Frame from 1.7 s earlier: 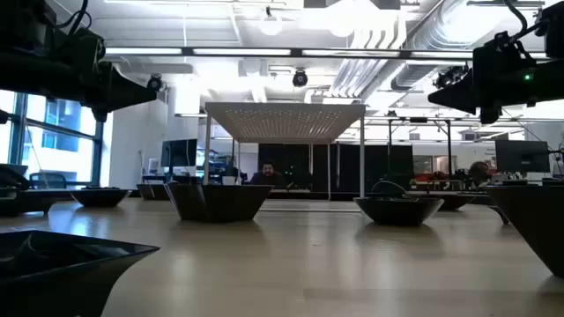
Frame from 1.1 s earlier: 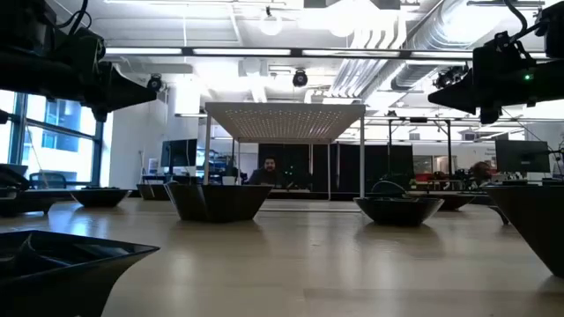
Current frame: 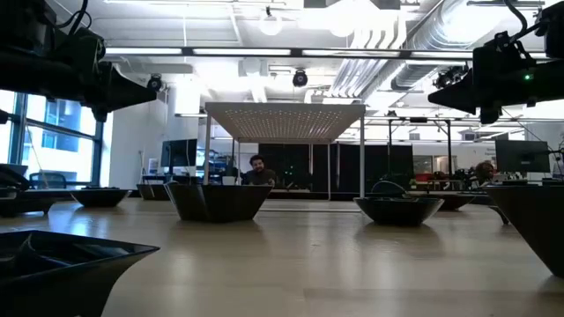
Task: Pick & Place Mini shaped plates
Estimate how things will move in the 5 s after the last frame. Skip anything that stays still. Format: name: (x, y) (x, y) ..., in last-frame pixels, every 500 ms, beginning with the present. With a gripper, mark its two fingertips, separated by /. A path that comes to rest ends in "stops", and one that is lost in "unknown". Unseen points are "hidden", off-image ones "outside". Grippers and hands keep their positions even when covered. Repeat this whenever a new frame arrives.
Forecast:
small black dish: (445, 202) (445, 202) (445, 202) (445, 202) (445, 202) (445, 202) (445, 202) (444, 202) (430, 195) (406, 136) (343, 72)
robot's right gripper: (428, 99)/(428, 100) (428, 99)/(428, 99) (428, 99)/(428, 99) (443, 78)/(443, 79) (437, 79)/(437, 79) (421, 132)/(426, 134) (429, 181)/(438, 184) (436, 198)/(440, 200) (432, 190)/(432, 190) (420, 136)/(420, 136) (343, 63)/(343, 63)

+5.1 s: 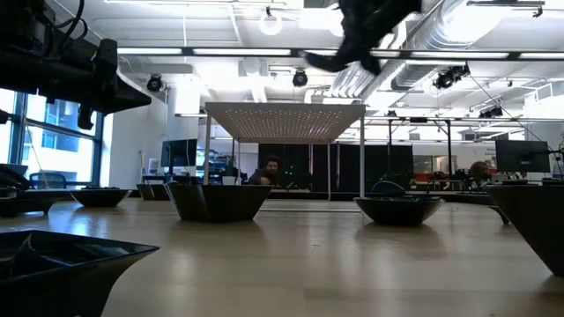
robot's right gripper: (326, 67)/(326, 67) (297, 104)/(298, 104) (290, 114)/(290, 115) (287, 101)/(288, 104) (339, 78)/(339, 78) (387, 120)/(387, 120) (432, 176)/(441, 179) (434, 195)/(444, 198) (437, 188)/(445, 193) (474, 171)/(471, 180) (518, 197)/(501, 204)

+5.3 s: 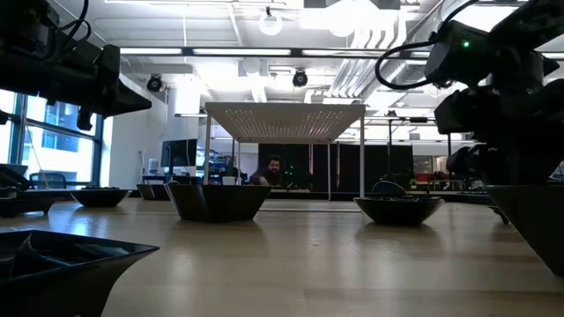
shallow black mini plate: (522, 214) (522, 214) (500, 210) (446, 131) (392, 53) (343, 45) (299, 86) hidden hidden hidden hidden
robot's right gripper: (517, 209)/(499, 214) (516, 212)/(509, 215) (497, 203)/(496, 204) (461, 132)/(461, 133) (409, 37)/(409, 37) (321, 8)/(321, 8) (292, 85)/(292, 85) (292, 109)/(292, 109) (295, 120)/(296, 121) (295, 124)/(297, 127) (306, 95)/(311, 102)

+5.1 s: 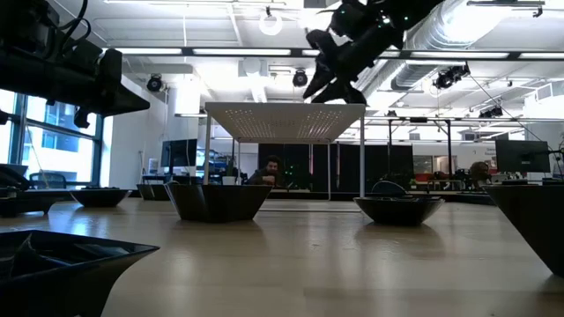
robot's left gripper: (148, 108)/(148, 108) (148, 108)/(148, 108) (150, 107)/(150, 107) (150, 107)/(150, 107) (150, 107)/(150, 107) (152, 106)/(152, 106) (150, 116)/(150, 115) (127, 132)/(127, 132) (43, 142)/(42, 141) outside outside
robot's right gripper: (303, 98)/(308, 105) (302, 105)/(307, 111) (298, 113)/(300, 116) (300, 114)/(301, 115) (301, 114)/(302, 115) (299, 79)/(301, 83) (319, 71)/(319, 71) (347, 59)/(347, 59) (349, 51)/(349, 52) (348, 47)/(348, 47) (344, 43)/(345, 45)

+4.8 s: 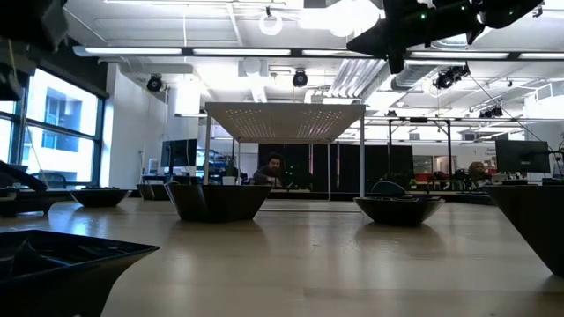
angular black mini bowl: hidden hidden hidden hidden hidden hidden (118, 15) (242, 29) (271, 62) (277, 88) (278, 95)
robot's left gripper: outside outside outside outside outside outside (158, 24)/(158, 24) (232, 34)/(232, 34) (255, 72)/(255, 72) (258, 91)/(258, 91) (257, 95)/(261, 92)

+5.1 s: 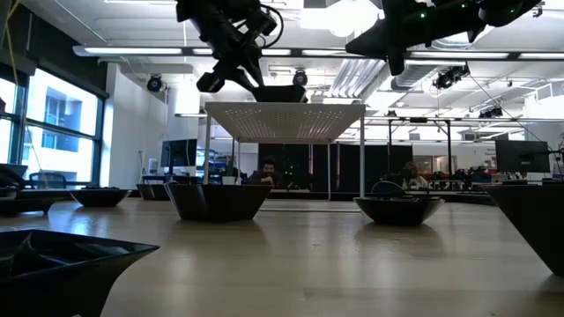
robot's left gripper: (257, 96)/(262, 91) (247, 75)/(247, 75) (264, 46)/(264, 46) (229, 49)/(229, 49) (227, 52)/(227, 52) (222, 67)/(222, 67) (218, 90)/(218, 90) (221, 80)/(221, 80) (218, 84)/(218, 84) stops
robot's right gripper: (345, 48)/(345, 49) (345, 49)/(345, 50) (346, 53)/(346, 54) (356, 72)/(356, 72) (356, 64)/(356, 64) (362, 67)/(362, 68) (401, 54)/(401, 55) (432, 103)/(443, 118) (437, 158)/(451, 171) (401, 182)/(410, 192) (395, 204)/(396, 206)

